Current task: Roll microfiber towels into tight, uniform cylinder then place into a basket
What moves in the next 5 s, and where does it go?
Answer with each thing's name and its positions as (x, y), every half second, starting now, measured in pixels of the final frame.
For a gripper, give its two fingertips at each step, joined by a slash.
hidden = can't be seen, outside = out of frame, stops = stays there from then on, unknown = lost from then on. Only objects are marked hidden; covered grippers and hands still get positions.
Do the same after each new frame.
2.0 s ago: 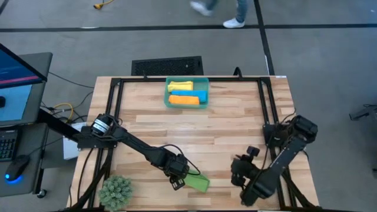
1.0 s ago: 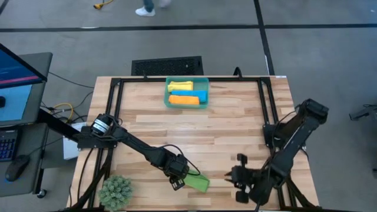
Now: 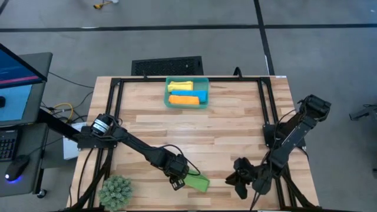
robot's right gripper: (225, 183)/(226, 180) (220, 179)/(221, 172) (219, 179)/(221, 172) (218, 177)/(220, 169) (217, 175)/(219, 169) (211, 178)/(213, 171) (210, 178)/(212, 171) (208, 177)/(211, 171) (203, 184)/(206, 177) (200, 190)/(202, 184) (201, 186)/(204, 183)

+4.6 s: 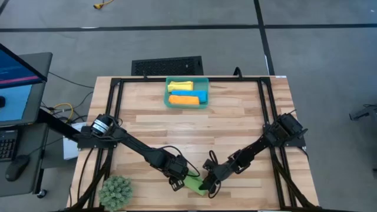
robot's left gripper: (174, 174)/(176, 179) (175, 172)/(177, 177) (176, 172)/(178, 177) (176, 173)/(177, 179) (175, 172)/(176, 181) (166, 165)/(168, 173) (155, 159)/(158, 168) (171, 170)/(173, 177) (173, 171)/(174, 178) (173, 168)/(175, 177) (178, 170)/(180, 179)

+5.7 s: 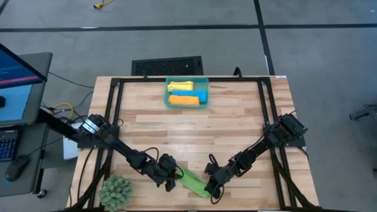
green microfiber towel: (193, 182) (196, 178) (194, 156) (191, 124) (187, 100) (182, 82) stops
robot's left gripper: (180, 173)/(181, 176) (183, 173)/(183, 173) (185, 155)/(185, 155) (181, 123)/(181, 123) (176, 96)/(177, 96) (172, 84)/(172, 85) (174, 83)/(174, 83) (174, 85)/(175, 85) (172, 86)/(174, 87) (171, 84)/(175, 88) (172, 83)/(177, 87)
robot's right gripper: (206, 189)/(206, 188) (206, 183)/(206, 183) (205, 160)/(205, 160) (203, 128)/(203, 127) (200, 94)/(200, 94) (192, 83)/(192, 83) (200, 82)/(200, 82) (200, 83)/(200, 82) (199, 85)/(200, 84) (198, 86)/(201, 81) (193, 82)/(195, 77)

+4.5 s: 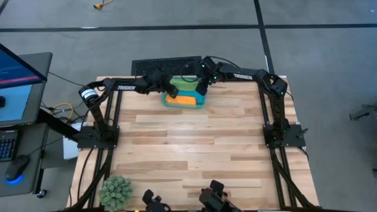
robot's right gripper: (198, 86)/(201, 81) (193, 82)/(195, 77) (190, 86)/(191, 84) (192, 85)/(192, 85) (190, 86)/(190, 85) (191, 85)/(192, 84) (191, 86)/(192, 85) (192, 81)/(192, 80) (190, 86)/(190, 85) (190, 88)/(191, 85) (192, 86)/(194, 81)

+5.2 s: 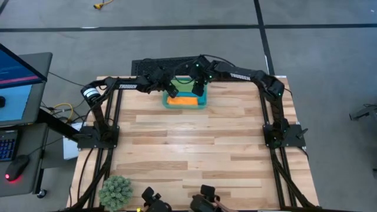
robot's left gripper: (170, 82)/(175, 86) (171, 83)/(176, 87) (167, 80)/(172, 85) (172, 94)/(175, 100) (164, 119)/(164, 122) (153, 123)/(153, 123) (145, 120)/(145, 120) (147, 125)/(147, 125) stops
robot's right gripper: (193, 87)/(195, 81) (198, 82)/(200, 77) (205, 84)/(207, 79) (208, 102)/(209, 96) (215, 122)/(215, 116) (227, 123)/(227, 117) (236, 123)/(236, 117) (237, 125)/(236, 119) (235, 121)/(235, 115) stops

